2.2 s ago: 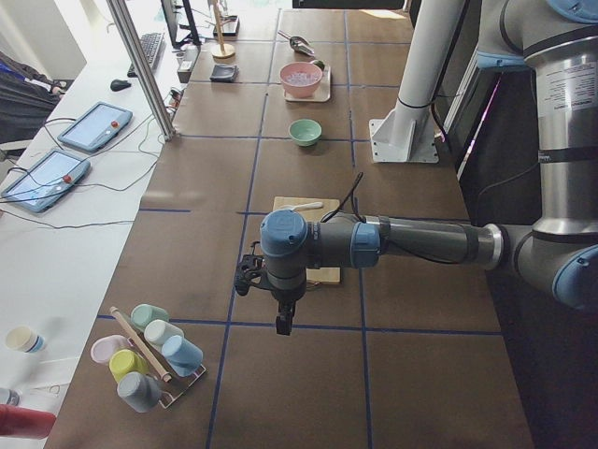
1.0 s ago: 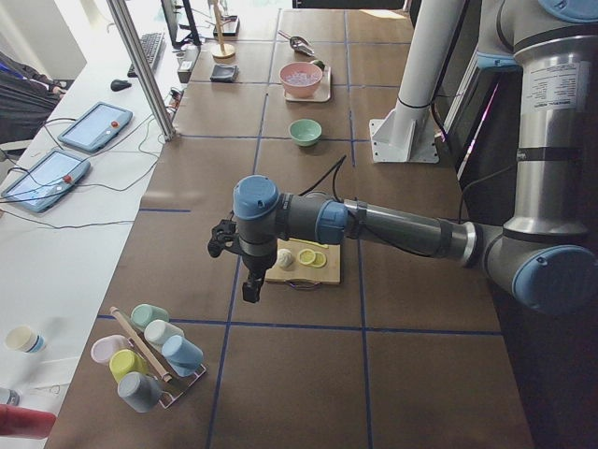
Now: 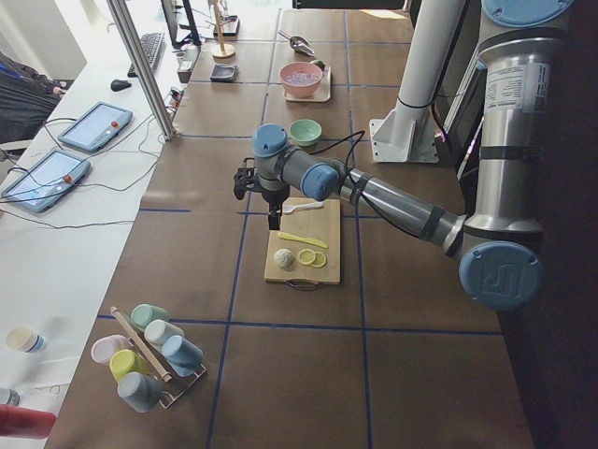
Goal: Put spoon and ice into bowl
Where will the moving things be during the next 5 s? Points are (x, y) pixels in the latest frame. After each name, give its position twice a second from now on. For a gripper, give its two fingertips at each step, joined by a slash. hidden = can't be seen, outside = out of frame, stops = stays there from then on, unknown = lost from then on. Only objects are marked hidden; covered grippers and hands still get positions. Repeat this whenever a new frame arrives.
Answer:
white plastic spoon: (301, 207) (301, 207) (301, 207) (301, 207) (301, 207) (301, 207) (301, 206) (302, 206) (301, 204) (296, 188) (301, 164)
robot's left gripper: (281, 226)/(284, 202) (297, 215)/(296, 195) (299, 212)/(297, 193) (302, 213)/(301, 195) (303, 215)/(302, 199) (304, 214)/(303, 202) (304, 214)/(303, 204) (304, 213)/(303, 206) (304, 209)/(304, 206) (300, 195)/(301, 191) (303, 163)/(305, 160)

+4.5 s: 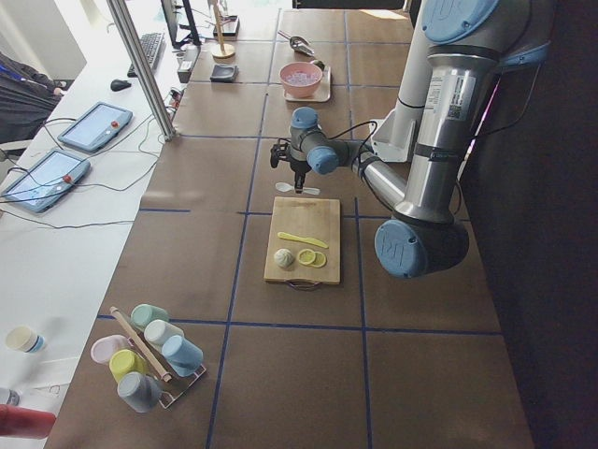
white plastic spoon: (296, 189) (301, 164) (305, 149) (310, 140) (314, 132) (311, 135) stops
robot's left gripper: (300, 195)/(301, 192) (303, 164)/(304, 161) (313, 146)/(315, 144) (316, 139)/(318, 136) (313, 135)/(315, 133) (308, 136)/(313, 132) (301, 138)/(313, 126) (283, 160)/(296, 145) (260, 219)/(274, 198) (267, 290)/(276, 260) (267, 308)/(276, 275)

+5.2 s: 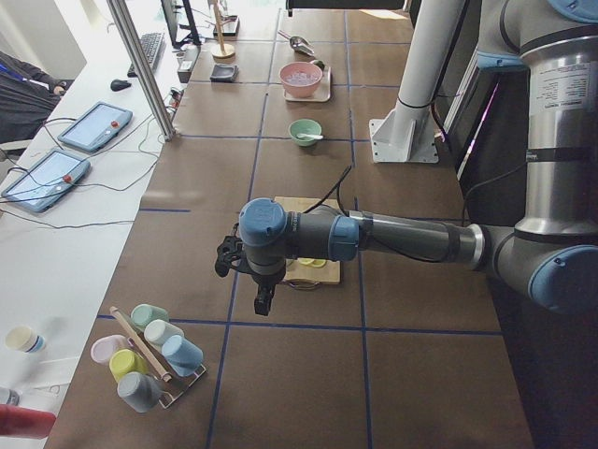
clear ice cube: (304, 80) (304, 80) (304, 80) (304, 80) (304, 80) (304, 80) (302, 77) (300, 80) (300, 91) (302, 108) (304, 125)
robot's left gripper: (267, 309)/(276, 275) (266, 307)/(275, 274) (270, 307)/(279, 274) (271, 307)/(279, 274) (271, 307)/(279, 274) (270, 307)/(279, 273) (271, 307)/(279, 274) (271, 307)/(279, 273) (271, 307)/(279, 274) (276, 314)/(284, 280) (278, 315)/(285, 281)
robot's right gripper: (290, 22)/(288, 15) (291, 49)/(288, 40) (295, 70)/(297, 60) (301, 80)/(303, 70) (303, 82)/(305, 73) (304, 82)/(305, 75) (303, 80)/(304, 77) (300, 80)/(300, 77) (299, 94)/(300, 91) (308, 113)/(308, 110) (308, 132)/(309, 129)

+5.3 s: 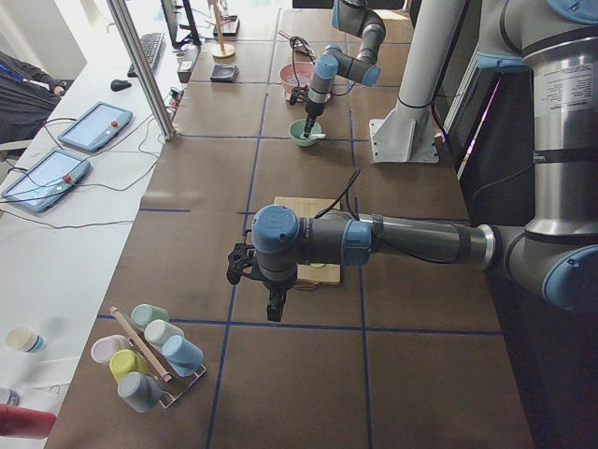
robot's left gripper: (278, 314)/(285, 280) (278, 314)/(285, 280) (278, 313)/(284, 279) (278, 315)/(285, 281) (280, 321)/(286, 286) (278, 323)/(284, 290) (275, 320)/(283, 286) (280, 325)/(286, 290) (290, 335)/(294, 300) stops
robot's right gripper: (305, 138)/(306, 135) (305, 139)/(307, 132) (299, 132)/(303, 119) (288, 114)/(292, 101) (272, 79)/(273, 68) (268, 42)/(265, 31) (281, 18)/(277, 10) (302, 10)/(300, 2) (310, 10)/(309, 2) stops

